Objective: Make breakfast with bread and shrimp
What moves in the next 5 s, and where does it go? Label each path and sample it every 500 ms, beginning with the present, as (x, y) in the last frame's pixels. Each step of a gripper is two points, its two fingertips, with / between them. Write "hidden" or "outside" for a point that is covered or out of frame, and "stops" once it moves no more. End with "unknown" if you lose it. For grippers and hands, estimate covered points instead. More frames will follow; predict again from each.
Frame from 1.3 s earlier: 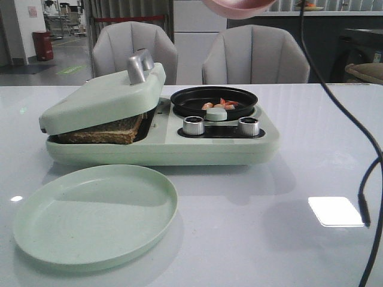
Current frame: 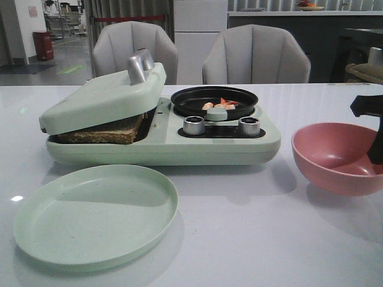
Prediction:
robot's right gripper: (375, 157)/outside (357, 131)/outside outside outside outside outside stops

